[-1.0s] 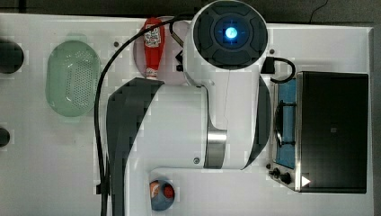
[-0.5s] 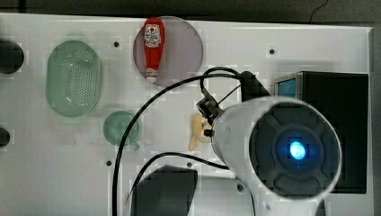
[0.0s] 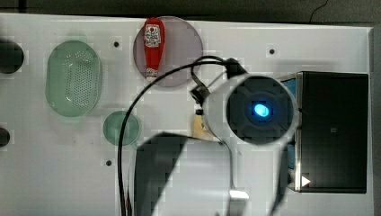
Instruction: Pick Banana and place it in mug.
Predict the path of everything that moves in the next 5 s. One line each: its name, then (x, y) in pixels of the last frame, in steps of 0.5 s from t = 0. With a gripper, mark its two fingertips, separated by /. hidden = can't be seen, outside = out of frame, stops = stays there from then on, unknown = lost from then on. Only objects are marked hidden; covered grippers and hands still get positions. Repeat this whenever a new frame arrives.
peeled yellow toy banana: (201, 131) hidden hidden hidden hidden hidden hidden hidden (109, 133) (121, 137) (122, 135)
gripper: (228, 128)/(202, 100) (219, 126)/(193, 114) (212, 125)/(187, 121) (210, 135)/(187, 133) (211, 132)/(199, 131) (211, 116)/(198, 114) (210, 110)/(194, 108) (162, 107)/(143, 103) (103, 143)/(88, 139) (116, 143)/(102, 138) (122, 144)/(100, 136)

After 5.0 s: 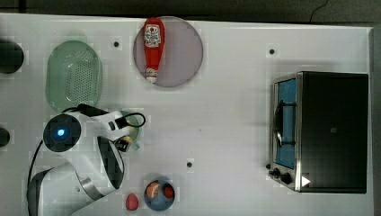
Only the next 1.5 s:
gripper: (123, 144)/(99, 136) (119, 129)/(91, 118) (172, 119)/(141, 92) (245, 138)/(218, 99)

